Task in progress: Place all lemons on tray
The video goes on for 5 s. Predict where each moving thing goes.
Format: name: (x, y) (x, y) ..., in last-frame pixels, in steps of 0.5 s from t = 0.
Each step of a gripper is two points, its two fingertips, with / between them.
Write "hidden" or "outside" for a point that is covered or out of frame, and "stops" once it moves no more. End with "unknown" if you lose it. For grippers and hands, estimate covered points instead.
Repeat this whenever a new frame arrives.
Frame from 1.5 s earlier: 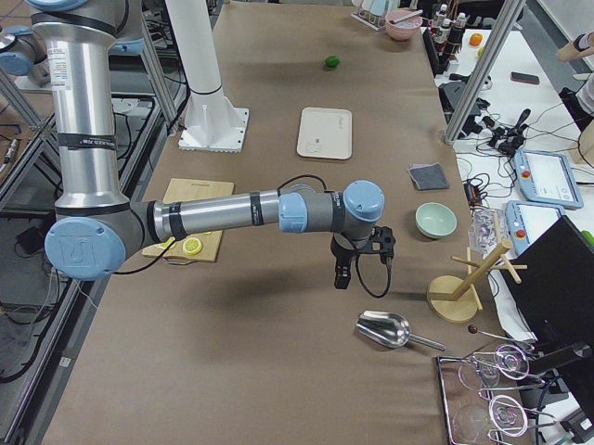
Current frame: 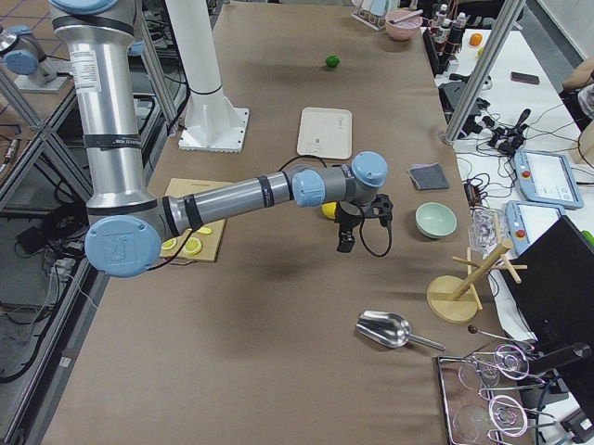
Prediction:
yellow lemon: (333, 210) (333, 210) (333, 210) (333, 210) (333, 210) (333, 210) (333, 210) (333, 210) (333, 206) (333, 193) (332, 179)
robot's left gripper: outside outside (340, 6)/(341, 15) (336, 22)/(338, 31) (334, 29)/(336, 38) (334, 40)/(336, 49) (332, 47)/(334, 56) (332, 52)/(334, 61) (332, 56)/(333, 65) stops
robot's right gripper: (337, 224)/(340, 250) (333, 206)/(337, 230) (330, 199)/(334, 221) (330, 198)/(333, 219) (336, 197)/(339, 217) (339, 198)/(342, 218) (338, 201)/(342, 221) (338, 202)/(342, 222) (335, 201)/(337, 216) (333, 195)/(335, 209) (339, 173)/(343, 187)

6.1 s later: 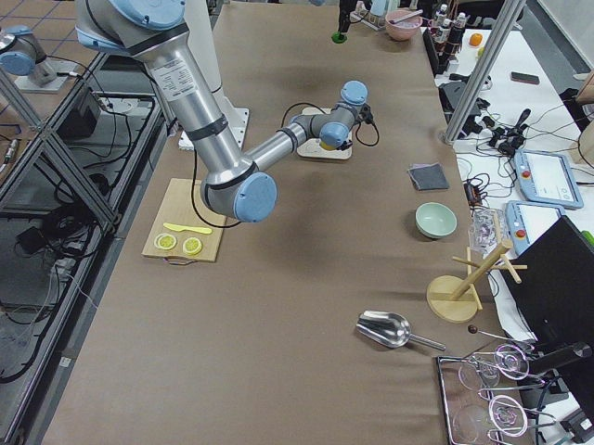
yellow lemon: (329, 143) (323, 144) stops
green lime: (339, 38) (343, 35) (346, 31) (347, 32) (344, 43) (340, 63) (336, 81) (333, 94) (330, 108) (329, 115) (329, 115)
robot's left gripper: (338, 35)/(339, 40) (346, 29)/(348, 34) (348, 27)/(350, 33) (348, 27)/(350, 32) (346, 40)/(348, 46) (342, 58)/(345, 64) (335, 80)/(338, 86) (331, 98)/(334, 104) (328, 109)/(330, 115) (328, 103)/(333, 116) (336, 79)/(340, 91)
robot's right gripper: (331, 136)/(339, 149) (323, 134)/(331, 146) (317, 134)/(325, 145) (317, 131)/(327, 146) (335, 127)/(347, 145) (338, 141)/(350, 160) (349, 164)/(358, 185) (355, 178)/(360, 202) (359, 195)/(363, 220) (349, 216)/(350, 243) (337, 236)/(337, 264)

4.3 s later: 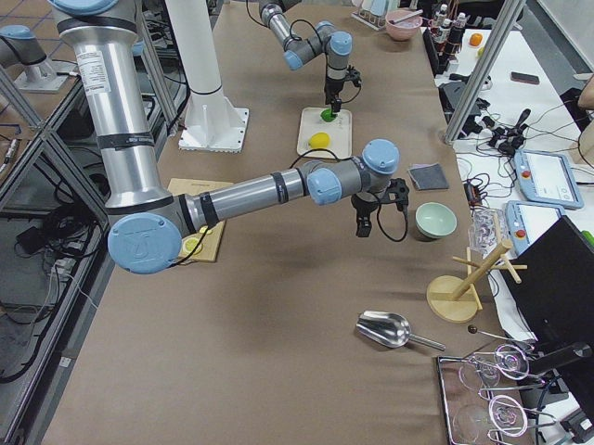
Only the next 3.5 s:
robot's left gripper: (327, 105)/(332, 117) (332, 94)/(336, 106) (340, 60)/(343, 71) (334, 31)/(335, 41) (323, 7)/(324, 16) outside outside outside
robot's right gripper: (357, 207)/(359, 233) (342, 227)/(343, 254) (335, 241)/(335, 270) (335, 251)/(332, 281) (331, 260)/(329, 291) (333, 261)/(331, 291) (330, 258)/(328, 288) (323, 255)/(320, 285)

